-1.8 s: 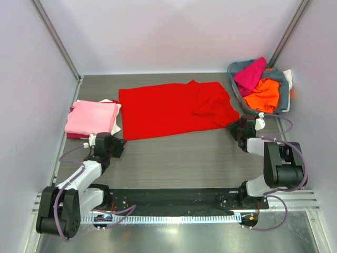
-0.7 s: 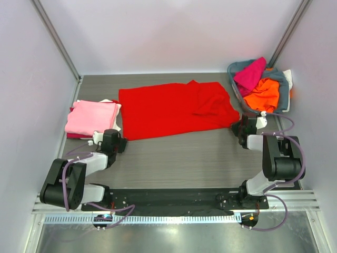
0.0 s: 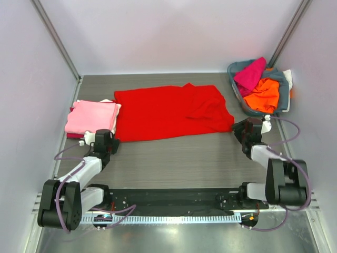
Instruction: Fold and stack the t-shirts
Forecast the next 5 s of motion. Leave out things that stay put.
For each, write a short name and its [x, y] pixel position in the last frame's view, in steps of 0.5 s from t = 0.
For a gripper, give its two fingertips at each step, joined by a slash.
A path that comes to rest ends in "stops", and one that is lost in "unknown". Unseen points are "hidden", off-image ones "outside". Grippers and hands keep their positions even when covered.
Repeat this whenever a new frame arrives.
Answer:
robot's left gripper: [118, 140]/[118, 140] [117, 142]/[117, 142] [117, 143]/[117, 143] [116, 143]/[116, 143] [116, 142]/[116, 142] [116, 141]/[116, 141] [116, 141]/[116, 141] [116, 140]/[116, 140] [116, 140]/[116, 140] [116, 140]/[116, 140] [112, 124]/[112, 124]
robot's right gripper: [233, 125]/[238, 132] [227, 132]/[231, 136] [219, 131]/[222, 136] [223, 125]/[225, 129] [223, 122]/[227, 128] [224, 129]/[228, 133] [220, 131]/[222, 133] [220, 125]/[222, 128] [222, 125]/[222, 125] [227, 137]/[227, 137] [229, 116]/[229, 116]

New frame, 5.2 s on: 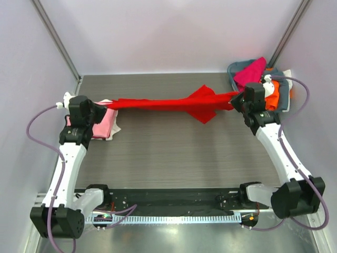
red t-shirt: [177, 104] [175, 132] [177, 138] [177, 138] [177, 137] [176, 130] [175, 124] [174, 124] stops
robot's left gripper: [105, 106]/[105, 106] [115, 155]/[115, 155] [115, 157]/[115, 157] [114, 157]/[114, 157] [114, 156]/[114, 156] [113, 154]/[113, 154] [114, 145]/[114, 145] stops
robot's right gripper: [233, 99]/[233, 99] [232, 148]/[233, 149] [230, 153]/[234, 157] [224, 137]/[228, 140] [215, 128]/[215, 128] [208, 113]/[208, 113] [210, 115]/[215, 117] [215, 143]/[219, 146] [219, 144]/[223, 148] [222, 142]/[226, 146] [225, 140]/[226, 140]

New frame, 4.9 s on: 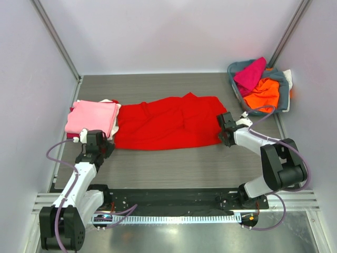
red t-shirt: [172, 124] [172, 124] [180, 111] [184, 121] [187, 128] [183, 98] [180, 74] [183, 108] [183, 120] [182, 130] [182, 130]
robot's left gripper: [113, 146]/[113, 146] [113, 144]/[113, 144] [100, 104]/[100, 104] [76, 81]/[76, 81] [105, 99]/[105, 99] [104, 33]/[104, 33] [114, 79]/[114, 79] [119, 124]/[119, 124] [119, 144]/[119, 144] [115, 158]/[117, 151] [110, 148]/[114, 137]
robot's right gripper: [224, 139]/[226, 141] [227, 138]/[227, 138] [236, 92]/[236, 92] [278, 72]/[278, 72] [239, 74]/[239, 74] [251, 22]/[251, 22] [238, 76]/[238, 76] [237, 119]/[237, 119] [241, 142]/[241, 142] [241, 146]/[246, 156] [243, 132]/[248, 139]

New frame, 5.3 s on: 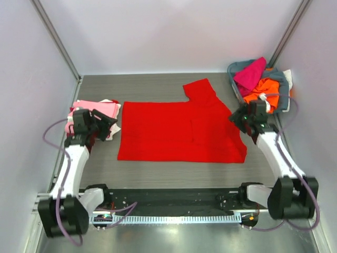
robot's left gripper: [111, 130]/[116, 120] [115, 105]/[120, 96] [125, 96]/[131, 88] [124, 98]/[131, 92] [124, 100]/[130, 95] [125, 103]/[129, 100] [126, 102]/[126, 102] [126, 103]/[126, 103] [123, 101]/[123, 101] [120, 105]/[120, 105] [119, 108]/[119, 108]
robot's right gripper: [229, 118]/[236, 124] [212, 90]/[220, 94] [206, 82]/[214, 85] [205, 83]/[208, 85] [210, 84]/[210, 84] [212, 85]/[212, 85] [214, 86]/[214, 86] [218, 78]/[218, 78] [222, 88]/[222, 88] [228, 93]/[228, 93] [233, 104]/[233, 104]

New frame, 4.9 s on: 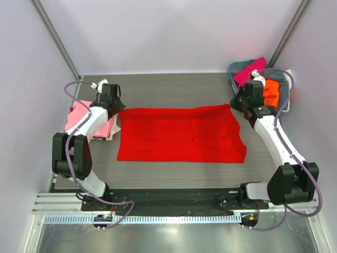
robot's left gripper: [120, 108]/[120, 108] [119, 117]/[119, 117] [120, 122]/[120, 122] [119, 139]/[123, 135] [124, 130]/[131, 125] [167, 125]/[174, 122] [193, 118]/[199, 116] [200, 125]/[205, 123] stops
robot's right gripper: [233, 102]/[233, 102] [238, 118]/[238, 118] [238, 132]/[238, 132] [234, 138]/[239, 142] [226, 136]/[233, 140] [217, 127]/[222, 130] [215, 128]/[220, 130] [217, 130]/[217, 130] [215, 132]/[215, 132] [204, 150]/[204, 150] [199, 151]/[205, 155]

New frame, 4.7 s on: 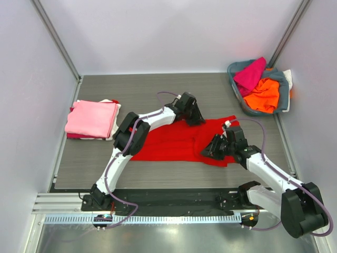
robot's left gripper: [201, 124]/[205, 122] [199, 124]/[203, 122] [201, 119]/[205, 118] [189, 153]/[196, 153] [192, 159]/[199, 158] [197, 159]/[198, 158] [195, 160]/[197, 160] [196, 160]/[197, 160] [195, 160]/[195, 160] [192, 161]/[197, 160] [196, 161]/[198, 161]
robot's right gripper: [200, 153]/[203, 155] [206, 145]/[210, 147] [218, 152]/[218, 152] [225, 148]/[225, 148] [226, 149]/[226, 149] [227, 150]/[227, 150] stops

